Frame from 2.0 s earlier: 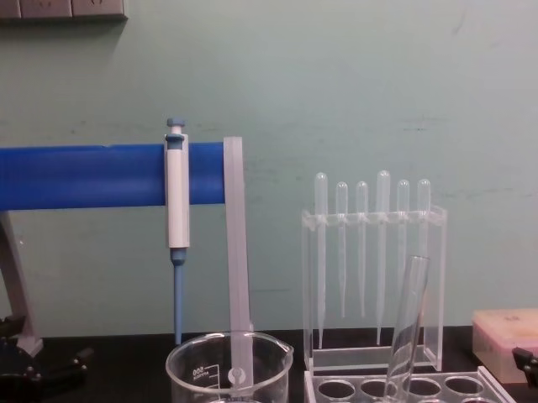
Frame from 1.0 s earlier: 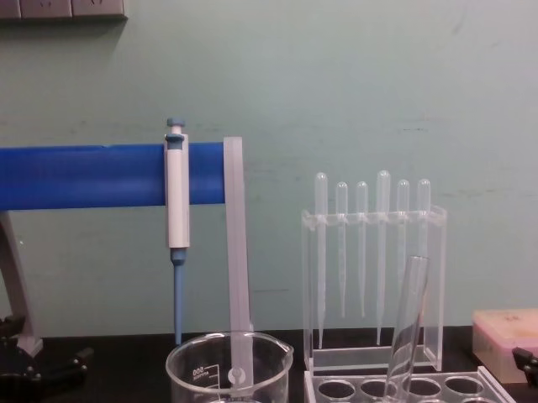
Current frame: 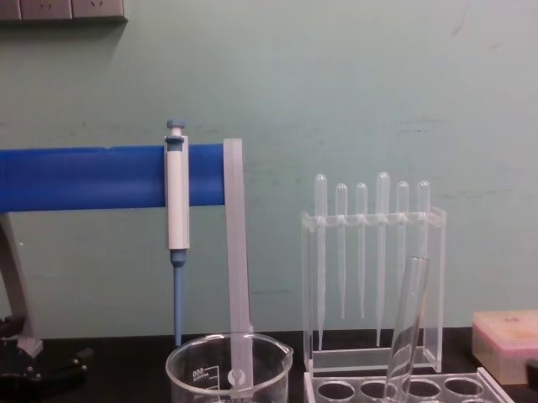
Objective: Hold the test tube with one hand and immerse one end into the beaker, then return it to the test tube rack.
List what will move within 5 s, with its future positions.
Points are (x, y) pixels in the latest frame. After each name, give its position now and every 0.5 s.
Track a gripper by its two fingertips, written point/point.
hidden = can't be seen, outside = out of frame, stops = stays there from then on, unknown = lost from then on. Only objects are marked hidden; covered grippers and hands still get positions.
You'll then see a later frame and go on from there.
glass test tube: (401, 362) (401, 362) (401, 362) (402, 358) (406, 339) (410, 320) (412, 299) (410, 274) (409, 255) (400, 251) (342, 226)
right gripper: (530, 373)/(536, 366) (466, 346)/(493, 343) (402, 319)/(449, 319) (353, 292)/(412, 295) (359, 268)/(402, 268) (366, 243)/(392, 241) (368, 219)/(383, 215) (362, 195)/(377, 191) (357, 176)/(372, 172) (349, 171)/(363, 167) (291, 148)/(306, 144)

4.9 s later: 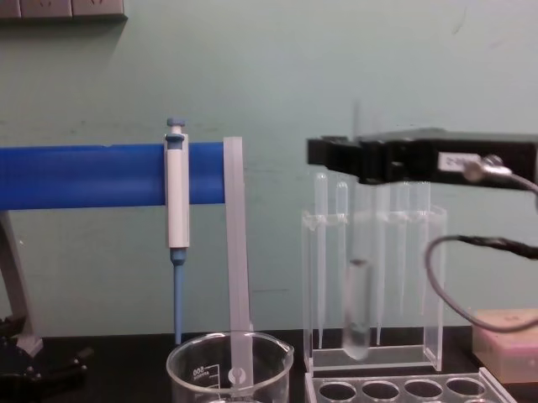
glass test tube: (361, 231) (267, 207) (251, 260) (234, 312) (231, 336) stops
right gripper: (310, 152)/(325, 148) (214, 131)/(230, 127) (199, 186)/(215, 180) (185, 240)/(200, 234) (184, 265)/(201, 258) stops

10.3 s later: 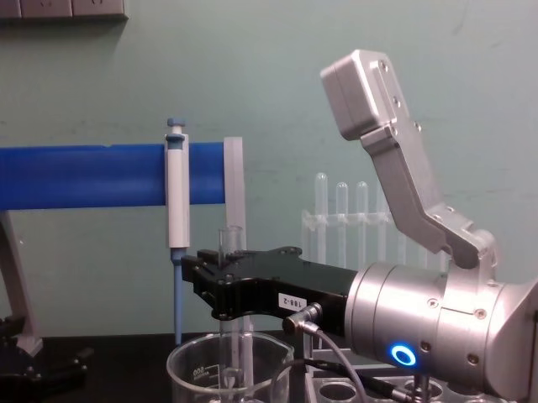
glass test tube: (231, 339) (231, 339) (231, 339) (231, 339) (231, 339) (231, 336) (232, 317) (232, 273) (266, 207) (368, 203) (406, 261)
right gripper: (184, 268)/(201, 260) (184, 268)/(201, 260) (184, 268)/(201, 260) (184, 268)/(201, 260) (184, 268)/(201, 260) (184, 264)/(201, 256) (185, 243)/(201, 237) (182, 197)/(199, 191) (212, 130)/(229, 124) (314, 127)/(330, 121) (354, 184)/(369, 177)

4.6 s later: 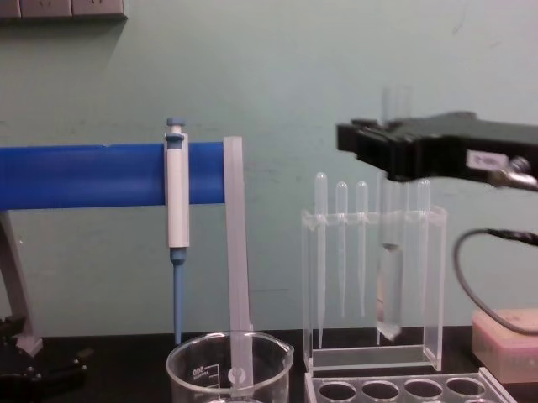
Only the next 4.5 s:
glass test tube: (393, 213) (409, 273) (398, 304) (396, 332) (393, 352) (397, 359) (411, 364) stops
right gripper: (340, 138)/(355, 131) (357, 196)/(372, 188) (350, 228)/(364, 220) (346, 261)/(360, 253) (343, 283)/(358, 275) (330, 287)/(365, 271) (359, 227)/(418, 206) (477, 197)/(536, 178) outside outside

